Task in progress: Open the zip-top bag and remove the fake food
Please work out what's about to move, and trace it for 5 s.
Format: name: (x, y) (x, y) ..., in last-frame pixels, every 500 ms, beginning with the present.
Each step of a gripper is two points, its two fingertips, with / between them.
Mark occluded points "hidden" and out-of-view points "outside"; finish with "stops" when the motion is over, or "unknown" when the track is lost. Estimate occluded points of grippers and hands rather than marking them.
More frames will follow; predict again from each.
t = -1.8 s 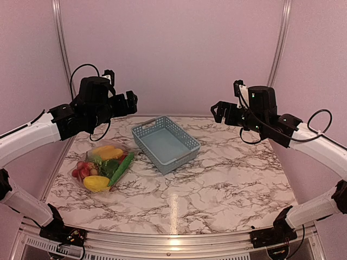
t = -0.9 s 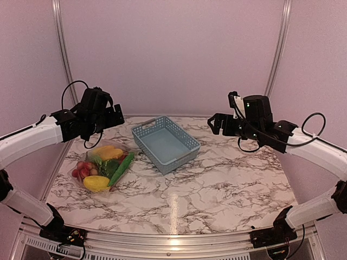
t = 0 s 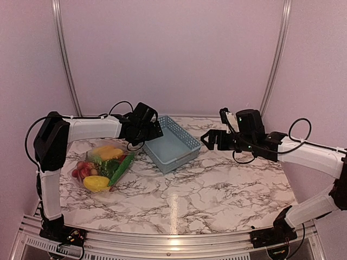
blue perforated plastic basket: (166, 144) (176, 142) (178, 142) (185, 140) (188, 139) stops
clear zip-top bag of fake food: (102, 167) (102, 167) (102, 167) (102, 167) (102, 167) (102, 167) (102, 167) (103, 167) (103, 175) stops
long red chili pepper: (118, 172) (118, 172) (118, 172) (118, 172) (118, 172) (118, 172) (118, 172) (119, 174) (114, 184) (112, 187) (111, 188)
robot's left gripper: (141, 139)/(160, 132) (155, 134)/(173, 125) (138, 139)/(156, 130) (160, 143)/(178, 134) (161, 139)/(179, 131) (118, 131)/(137, 124) (118, 146)/(136, 141) (129, 154)/(148, 151) (130, 174)/(151, 173) (126, 160)/(149, 158) (110, 140)/(125, 136)
robot's right gripper: (202, 138)/(219, 139) (211, 135)/(228, 136) (210, 137)/(227, 138) (211, 135)/(228, 136) (212, 135)/(230, 136) (212, 131)/(230, 132) (210, 132)/(227, 133) (210, 138)/(227, 139) (210, 141)/(228, 141) (209, 141)/(226, 142) (202, 137)/(218, 138)

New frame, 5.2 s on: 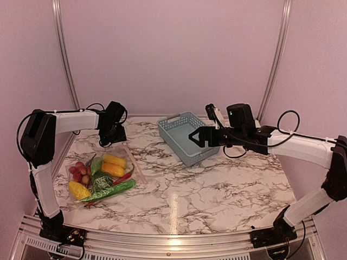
clear zip-top bag of fake food: (104, 175) (104, 175) (104, 175) (104, 175) (104, 175) (104, 175) (108, 175) (114, 173) (118, 172) (122, 170) (129, 164)
long red chili pepper: (111, 188) (111, 188) (111, 188) (111, 188) (111, 188) (111, 188) (113, 189) (116, 190) (121, 188) (124, 186) (132, 180)
robot's left gripper: (109, 142)/(122, 138) (110, 143)/(123, 138) (120, 148)/(129, 145) (117, 147)/(127, 144) (114, 148)/(122, 146) (116, 149)/(120, 148) (123, 149)/(123, 149) (134, 143)/(134, 143) (138, 140)/(138, 140) (138, 140)/(139, 140) (134, 130)/(140, 129)
robot's right gripper: (189, 137)/(203, 136) (153, 148)/(165, 145) (149, 155)/(160, 152) (149, 156)/(159, 153) (149, 156)/(159, 153) (149, 156)/(159, 153) (149, 156)/(159, 153) (150, 155)/(159, 152) (145, 151)/(152, 149) (147, 153)/(148, 153) (151, 140)/(151, 140)

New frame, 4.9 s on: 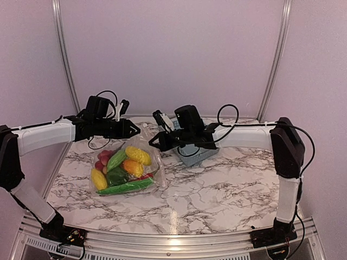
clear zip-top bag of fake food: (127, 165) (142, 154) (158, 152) (166, 153) (169, 157) (170, 162) stops
long red chili pepper: (130, 181) (142, 171) (161, 170) (173, 172) (179, 177) (181, 180) (182, 179) (183, 178) stops
robot's left gripper: (135, 132)/(140, 131) (129, 108)/(139, 110) (130, 98)/(137, 108) (140, 100)/(143, 113) (147, 98)/(145, 113) (155, 112)/(151, 121) (154, 126)/(154, 126) (156, 124)/(156, 124) stops
robot's right gripper: (150, 143)/(150, 143) (156, 128)/(156, 128) (164, 123)/(164, 123) (162, 119)/(162, 119) (160, 126)/(160, 126) (162, 126)/(162, 126) (165, 139)/(167, 133) (156, 114)/(163, 101) (151, 111)/(156, 103) (148, 116)/(152, 110) (150, 115)/(153, 110)

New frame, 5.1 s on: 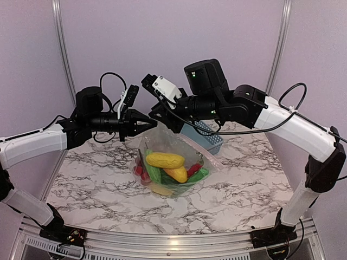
robot's left gripper: (157, 124)/(157, 124) (157, 124)/(157, 124) (157, 124)/(157, 124) (157, 124)/(157, 124) (156, 126)/(156, 126) (154, 124)/(154, 124) (154, 124)/(154, 124) (150, 118)/(150, 123) (151, 118)/(151, 121) (150, 120)/(151, 120) (149, 117)/(149, 117)
robot's right gripper: (150, 115)/(153, 111) (152, 118)/(155, 113) (152, 116)/(155, 113) (153, 117)/(154, 115) (154, 119)/(155, 117) stops

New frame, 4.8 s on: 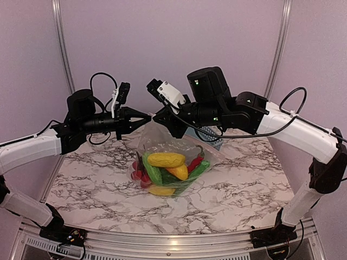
clear zip-top bag of fake food: (171, 159) (167, 156) (164, 152) (162, 149) (159, 148) (160, 149) (165, 150) (165, 150) (166, 150) (168, 151) (170, 152)
long red chili pepper: (186, 172) (184, 169) (178, 166) (175, 161) (172, 158) (174, 160) (177, 165) (177, 165) (178, 165) (180, 165) (182, 165)
robot's left gripper: (150, 117)/(150, 118) (147, 114)/(147, 114) (142, 107)/(142, 107) (139, 105)/(139, 105) (136, 105)/(136, 105) (138, 106)/(138, 106) (142, 108)/(142, 108) (143, 108)/(143, 108) (144, 109)/(144, 109) (145, 110)/(145, 110) (149, 113)/(149, 113)
robot's right gripper: (154, 120)/(155, 118) (159, 122)/(160, 121) (167, 125)/(168, 124) (177, 131)/(178, 130) (188, 140)/(189, 139) (190, 147)/(194, 142) (179, 124)/(191, 112) (176, 109)/(180, 106) (167, 116)/(169, 114) (166, 121)/(168, 121) (171, 132)/(176, 129)

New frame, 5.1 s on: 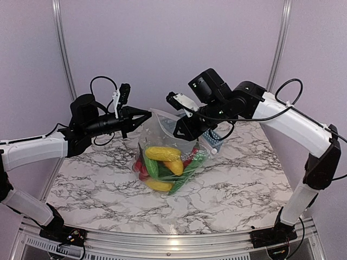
clear zip-top bag of fake food: (170, 152) (171, 152) (171, 152) (171, 152) (171, 153) (171, 152) (171, 151) (169, 151) (167, 150) (165, 149) (164, 148)
long red chili pepper: (183, 165) (184, 165) (185, 163) (185, 163) (184, 163) (184, 160) (184, 143) (182, 121) (183, 104) (188, 95) (195, 93)
robot's left gripper: (151, 114)/(151, 114) (154, 115)/(154, 115) (154, 116)/(155, 116) (155, 115)/(155, 116) (155, 116)/(155, 116) (155, 115)/(155, 116) (155, 114)/(155, 115) (152, 115)/(152, 115) (149, 115)/(149, 115) (146, 116)/(146, 117) (143, 115)/(143, 115)
robot's right gripper: (175, 135)/(180, 131) (187, 136)/(194, 132) (192, 136)/(199, 132) (196, 135)/(201, 132) (198, 139)/(202, 136) (198, 136)/(199, 135) (195, 119)/(196, 118) (197, 93)/(198, 93) (203, 78)/(205, 78) (212, 63)/(213, 62) (217, 60)/(218, 60)

